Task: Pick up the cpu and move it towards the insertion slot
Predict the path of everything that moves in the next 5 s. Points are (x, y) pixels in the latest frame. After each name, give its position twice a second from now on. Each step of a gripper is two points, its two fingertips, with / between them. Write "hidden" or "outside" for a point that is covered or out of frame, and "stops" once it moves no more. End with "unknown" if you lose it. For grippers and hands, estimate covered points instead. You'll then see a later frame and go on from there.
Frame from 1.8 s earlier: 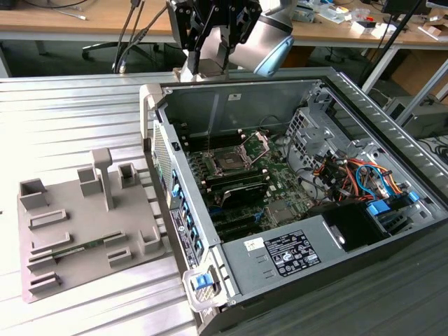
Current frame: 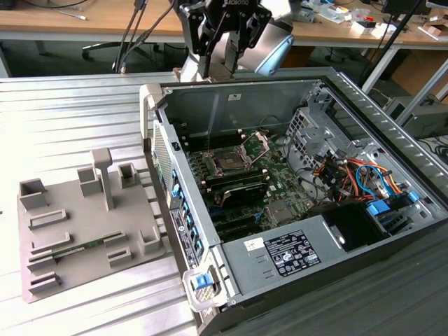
square silver CPU chip: (218, 73) (220, 74) (223, 76) (226, 77) (228, 79) (230, 84) (232, 87) (233, 88) stops
gripper: (228, 70)/(204, 74) (230, 72)/(207, 75) (233, 73)/(210, 77) (235, 75)/(213, 79) (238, 78)/(216, 82) (240, 82)/(218, 86) (240, 85)/(218, 88) (243, 87)/(221, 90) stops

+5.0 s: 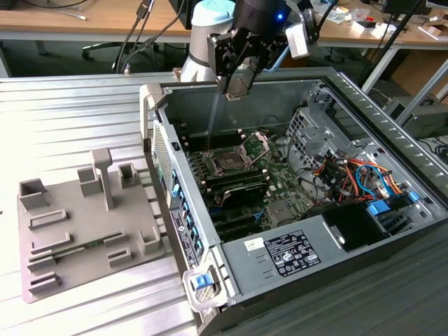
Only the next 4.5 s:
square silver CPU chip: (236, 89) (238, 90) (241, 93) (244, 96) (246, 98) (248, 100) (250, 102) (252, 104) (253, 105) (255, 106)
gripper: (244, 85)/(223, 89) (246, 88)/(225, 92) (249, 91)/(228, 95) (251, 93)/(231, 97) (253, 95)/(233, 99) (255, 98)/(236, 101) (257, 99)/(237, 103) (259, 101)/(239, 105) stops

